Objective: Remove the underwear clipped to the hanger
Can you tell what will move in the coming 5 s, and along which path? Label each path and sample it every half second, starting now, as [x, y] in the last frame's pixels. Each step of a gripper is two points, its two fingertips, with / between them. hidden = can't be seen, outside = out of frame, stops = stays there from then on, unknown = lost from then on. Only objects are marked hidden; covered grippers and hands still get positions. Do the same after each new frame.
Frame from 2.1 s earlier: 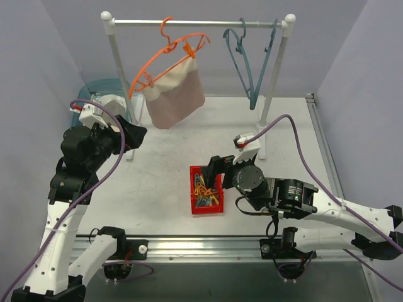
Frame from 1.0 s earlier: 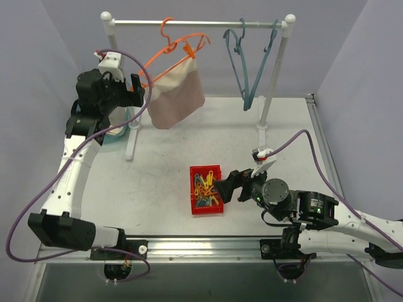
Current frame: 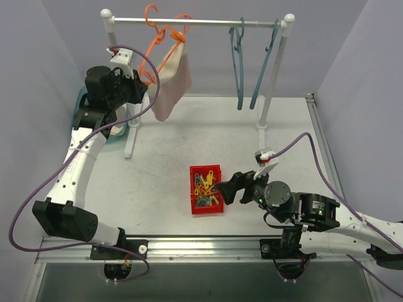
orange plastic hanger: [162, 44] [159, 47] [155, 62] [153, 104] [149, 125] [153, 132] [155, 135] [156, 135] [155, 134] [155, 133] [158, 132]
pink and cream underwear: [171, 82] [168, 86] [165, 100] [171, 143] [160, 158] [162, 164] [164, 168] [163, 169] [162, 168] [163, 167] [165, 166]
salmon pink clothespin: [149, 77] [144, 82] [139, 97] [140, 138] [140, 157] [145, 161] [147, 163] [153, 167] [155, 166] stops
orange clothespin: [178, 36] [174, 39] [171, 53] [170, 92] [165, 113] [170, 123] [173, 127] [170, 128] [171, 127] [171, 125] [174, 124]
robot's left gripper: [144, 85]/[146, 86] [141, 90]/[143, 90] [138, 106]/[140, 107] [134, 148]/[136, 149] [135, 166]/[137, 167] [141, 174]/[143, 174] [142, 175]/[144, 175] [141, 174]/[143, 174] [140, 172]/[142, 172] [142, 172]/[144, 172] [144, 172]/[146, 172]
robot's right gripper: [217, 184]/[238, 176] [217, 182]/[240, 175] [216, 180]/[241, 173] [194, 173]/[220, 164] [159, 164]/[184, 154] [140, 166]/[164, 156] [145, 164]/[171, 157] [162, 165]/[188, 163] [175, 168]/[201, 167] [169, 161]/[185, 166] [157, 160]/[168, 168]

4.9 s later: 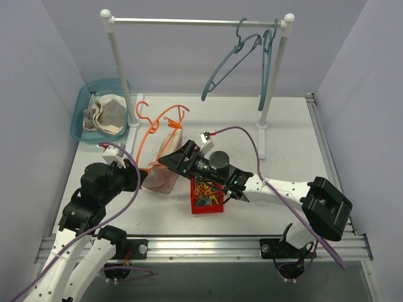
orange plastic hanger: [157, 131] [161, 132] [158, 130] [158, 131] [157, 133] [155, 133] [154, 135] [152, 137] [151, 136] [149, 133] [147, 132]
pink and cream underwear: [164, 165] [167, 166] [167, 164] [170, 163] [174, 162] [176, 161] [176, 162] [175, 163] [175, 162] [172, 160] [170, 160]
salmon pink clothespin: [157, 165] [159, 167] [155, 166] [170, 171] [194, 179] [209, 188] stops
orange clothespin: [174, 124] [178, 125] [174, 122] [174, 123] [172, 125] [171, 126] [171, 127] [169, 129] [169, 127] [167, 126] [164, 125]
robot's right gripper: [159, 160]/[169, 167] [157, 162]/[162, 167] [160, 164]/[161, 166] [172, 157]/[173, 159] [210, 168]/[213, 169] [208, 179]/[225, 181] [194, 144]/[200, 144] [182, 141]/[188, 139] [175, 139]/[180, 138] [171, 140]/[174, 140] [170, 152]/[179, 150]

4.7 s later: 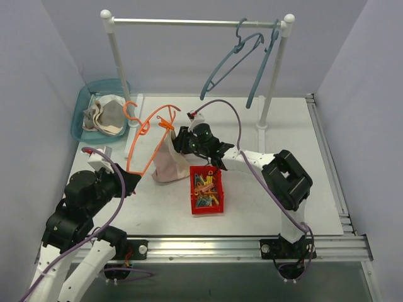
orange plastic hanger: [147, 132] [148, 132] [149, 133] [152, 134] [155, 135] [157, 136] [150, 133] [150, 134] [153, 135] stops
orange clothespin: [166, 125] [164, 125] [165, 125] [168, 126] [173, 128] [177, 129] [175, 128] [175, 128] [177, 130] [178, 132] [178, 134]
robot's right gripper: [171, 145]/[175, 145] [164, 155]/[181, 150] [159, 136]/[180, 129] [165, 131]/[182, 125] [173, 130]/[182, 129] [181, 131]/[196, 135] [195, 134]/[211, 143] [179, 124]/[196, 132] [168, 123]/[184, 131] [176, 127]/[180, 129] [181, 131]/[183, 133]

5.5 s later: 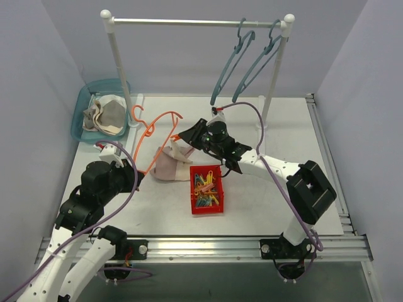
orange plastic hanger: [154, 135] [151, 134] [154, 135] [162, 97] [166, 63] [162, 51] [157, 49] [157, 56] [158, 60] stops
orange clothespin: [178, 137] [194, 151] [206, 181] [203, 187] stops
robot's left gripper: [140, 174]/[142, 174] [137, 172]/[139, 172] [140, 172]/[142, 171] [144, 138]/[146, 139] [146, 99]/[149, 100] [141, 91]/[144, 92] [138, 88]/[141, 89] [129, 105]/[154, 109] [162, 164]/[181, 168] [165, 162]/[182, 164] [172, 162]/[172, 162]
robot's right gripper: [181, 135]/[183, 136] [203, 138]/[207, 139] [203, 176]/[214, 175] [204, 172]/[225, 169] [214, 180]/[234, 178] [213, 180]/[233, 178] [213, 180]/[232, 178] [213, 181]/[233, 178] [214, 184]/[235, 182] stops

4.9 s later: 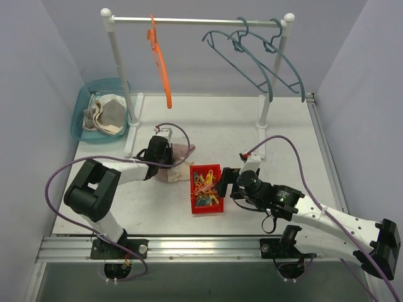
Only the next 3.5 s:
pink and cream underwear: [174, 164] [151, 147] [131, 128] [118, 116] [108, 106] [106, 106] stops
robot's left gripper: [173, 161]/[173, 161] [139, 129]/[139, 129] [92, 112]/[92, 112] [87, 82]/[87, 82] [92, 106]/[110, 102] [85, 102]/[104, 95] [117, 115]/[135, 109] [151, 139]/[167, 146]
robot's right gripper: [216, 186]/[236, 185] [217, 185]/[237, 184] [216, 186]/[236, 184] [216, 183]/[235, 182] [210, 185]/[229, 184] [210, 183]/[230, 181] [216, 178]/[237, 177] [228, 171]/[250, 171]

